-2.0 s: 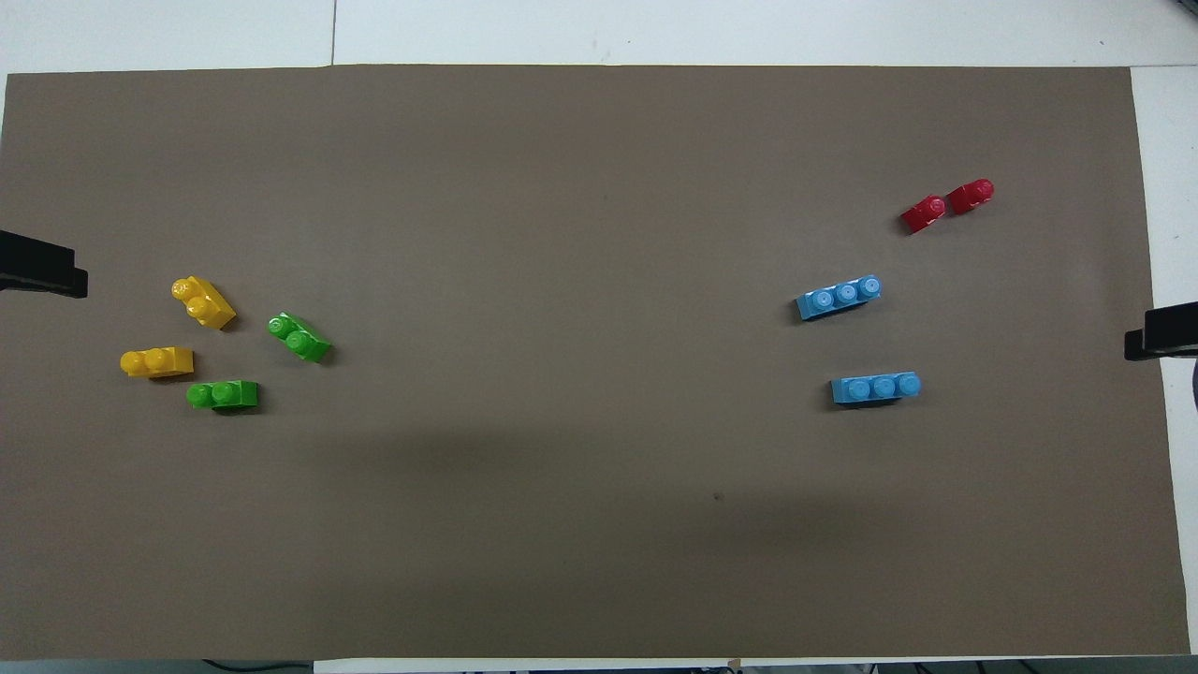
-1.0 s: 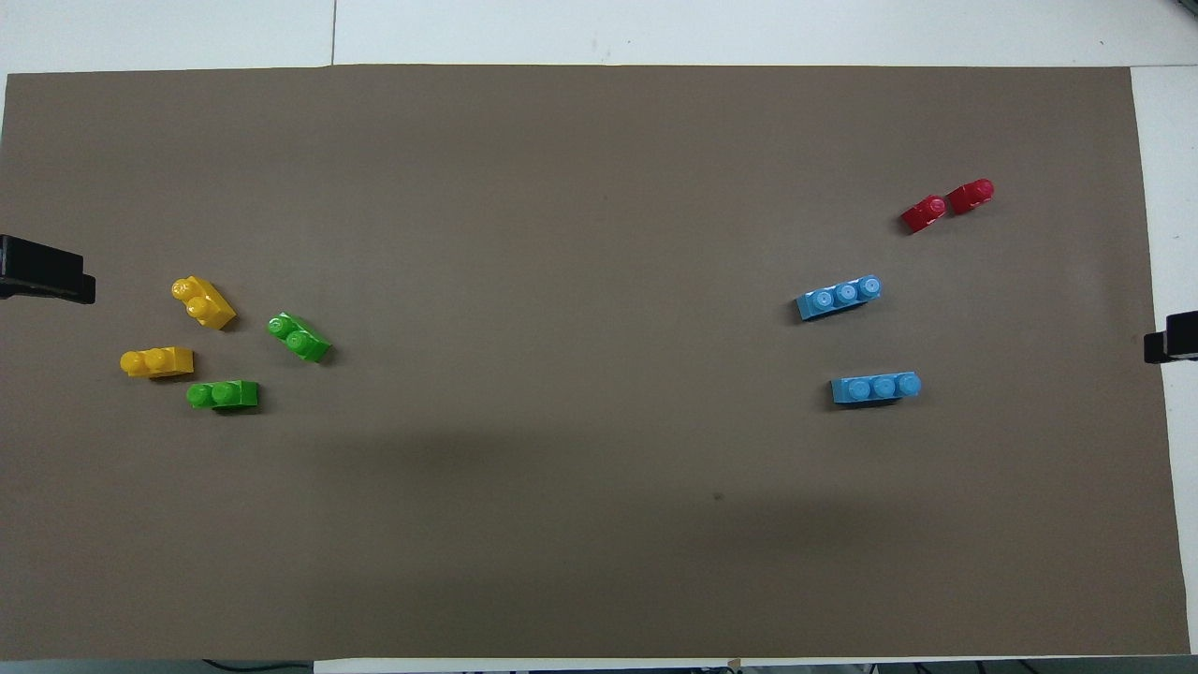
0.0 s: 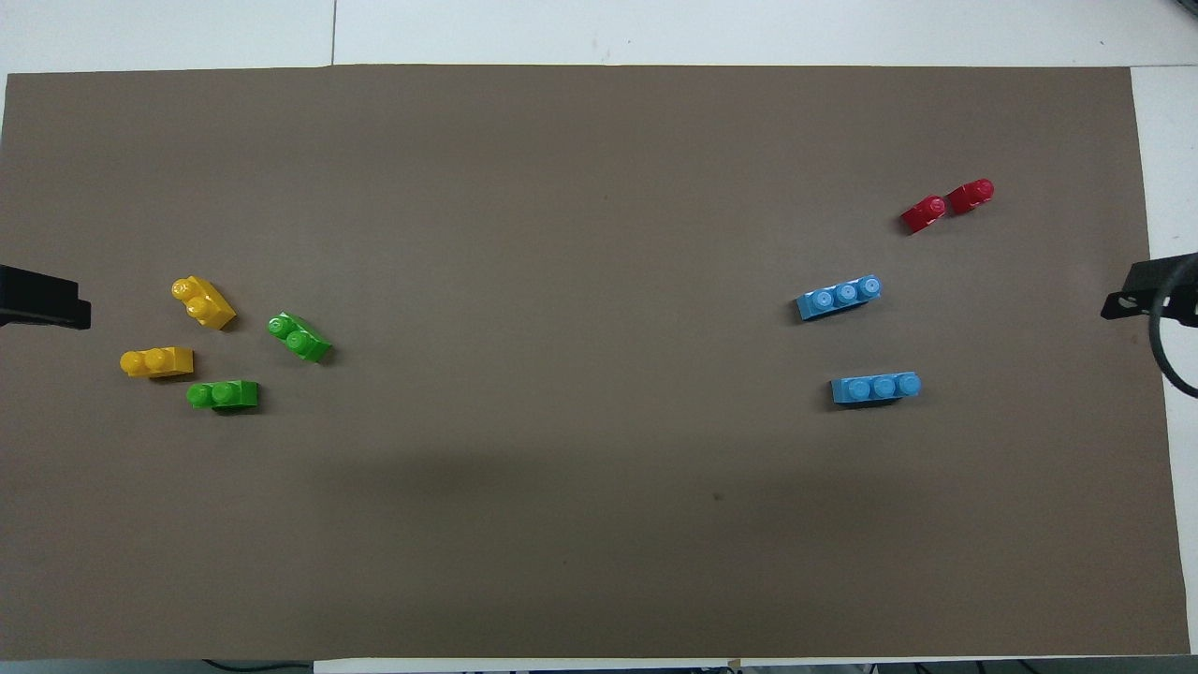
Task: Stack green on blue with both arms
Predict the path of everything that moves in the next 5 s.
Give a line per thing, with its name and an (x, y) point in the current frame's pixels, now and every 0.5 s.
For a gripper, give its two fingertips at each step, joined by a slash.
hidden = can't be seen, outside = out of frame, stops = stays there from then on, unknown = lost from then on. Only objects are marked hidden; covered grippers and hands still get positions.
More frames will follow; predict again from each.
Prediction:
green toy brick: (298, 337) (298, 337) (298, 337) (298, 337) (298, 337) (298, 337) (298, 337) (297, 337) (292, 331) (287, 307) (335, 292)
blue toy brick: (839, 298) (839, 298) (839, 298) (839, 298) (839, 298) (839, 298) (839, 298) (839, 298) (831, 299) (788, 304) (695, 323)
robot's left gripper: (75, 313)/outside (139, 323)/(43, 370) (236, 324)/(178, 388) (288, 314)/(247, 376) (302, 318)/(264, 376) (295, 308)/(262, 365) (302, 309)/(270, 362) (293, 318)/(280, 338) (293, 315)/(280, 335) (273, 280)/(261, 303) (337, 278)/(329, 305)
robot's right gripper: outside/(1118, 310) (1057, 327)/(1007, 253) (944, 306)/(920, 233) (901, 303)/(879, 236) (883, 303)/(860, 240) (884, 316)/(858, 256) (882, 319)/(855, 260) (878, 321)/(853, 265) (850, 309)/(839, 288) (797, 308)/(787, 285) (692, 326)/(685, 301)

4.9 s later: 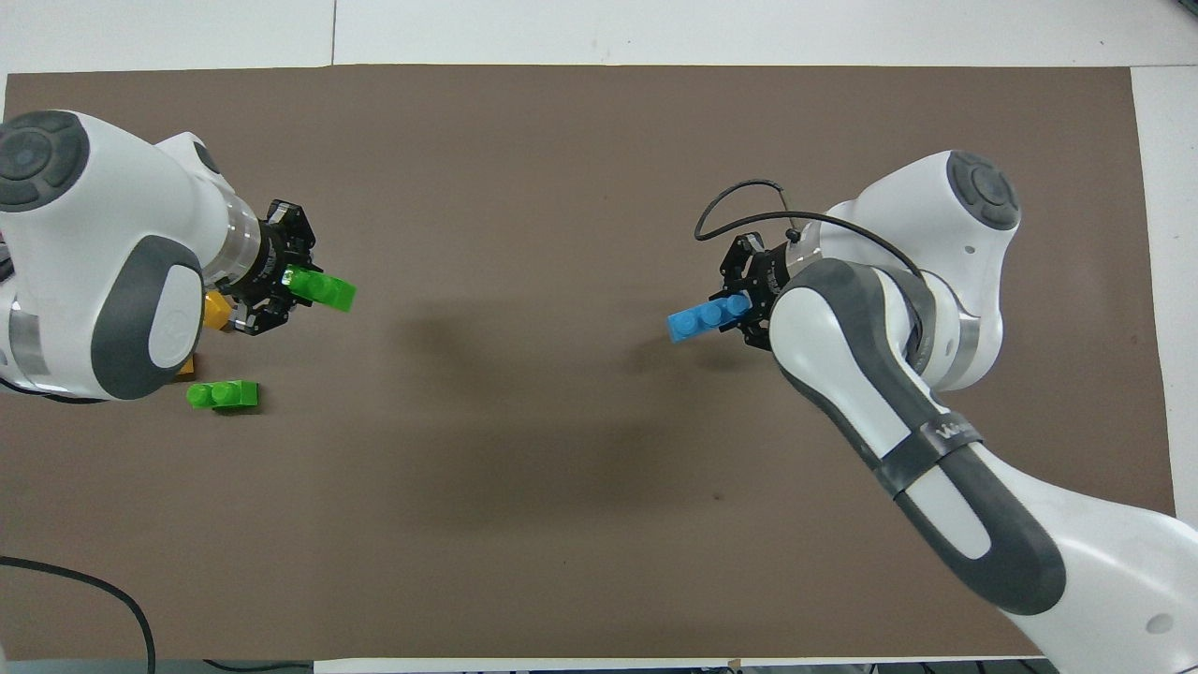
green toy brick: (320, 288) (385, 306) (453, 325) (518, 344) (546, 358) (558, 360) (567, 363) stops
blue toy brick: (709, 316) (646, 344) (594, 365) stops
robot's left gripper: (313, 272)/(303, 298) (390, 297)/(387, 325) (436, 314)/(438, 341) (502, 343)/(508, 369) (531, 357)/(538, 383) (540, 353)/(546, 378) (549, 357)/(554, 382) (552, 354)/(556, 379) (555, 353)/(559, 378) (551, 351)/(555, 380) (530, 323)/(533, 393)
robot's right gripper: (722, 325)/(713, 300) (636, 356)/(629, 331) (604, 375)/(598, 351) (598, 376)/(595, 352) (600, 377)/(599, 353) (600, 377)/(600, 353) (601, 377)/(600, 353) (601, 377)/(600, 353) (601, 377)/(600, 353) (601, 377)/(600, 353) (609, 383)/(609, 344)

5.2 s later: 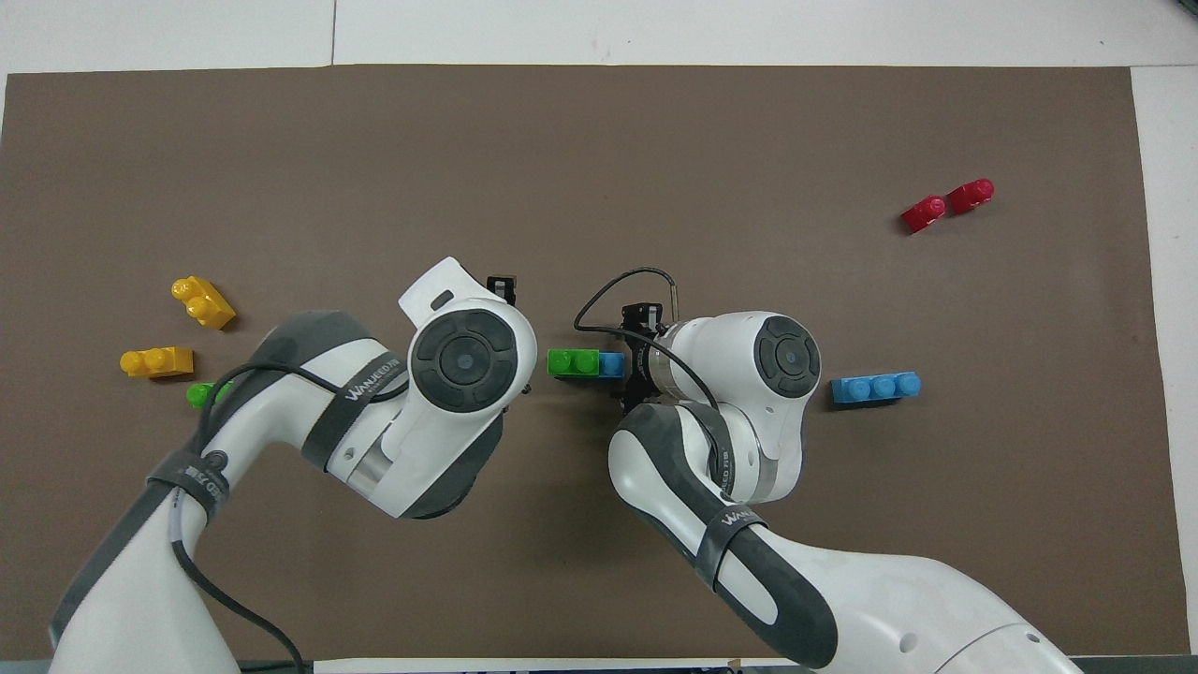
robot's left gripper: (508, 308)/(506, 379) (392, 253)/(366, 321) (280, 242)/(221, 293) (181, 239)/(94, 275) (118, 282)/(13, 303) (111, 301)/(3, 314) (112, 294)/(4, 308) stops
robot's right gripper: (616, 389)/(615, 336) (636, 386)/(635, 322) (689, 367)/(679, 301) (741, 364)/(714, 300) (791, 355)/(750, 293) (863, 348)/(806, 297) (933, 349)/(860, 318) (1003, 374)/(911, 359) (1099, 365)/(992, 360) (1128, 355)/(1021, 345) (1132, 354)/(1026, 341)

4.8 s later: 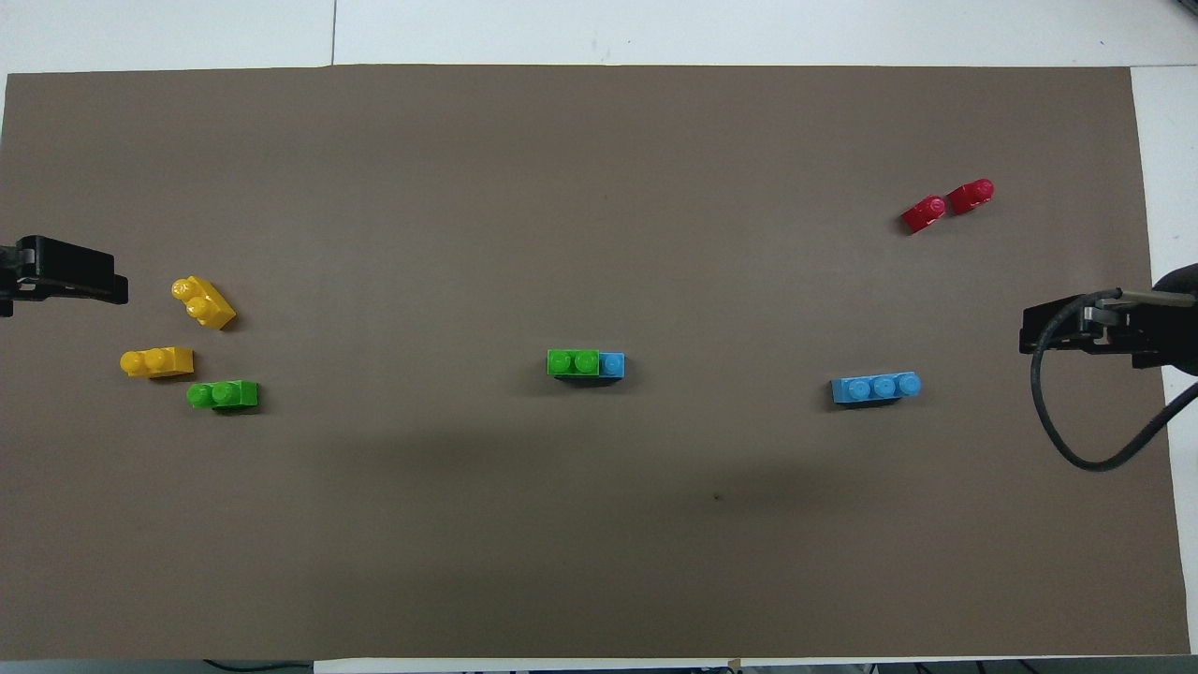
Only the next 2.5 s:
robot's right gripper: (1135, 355)/(1028, 341) (1132, 351)/(1029, 338) (1134, 343)/(1028, 330) (1116, 322)/(1021, 310) (1120, 317)/(1022, 306) (1117, 326)/(1019, 315)

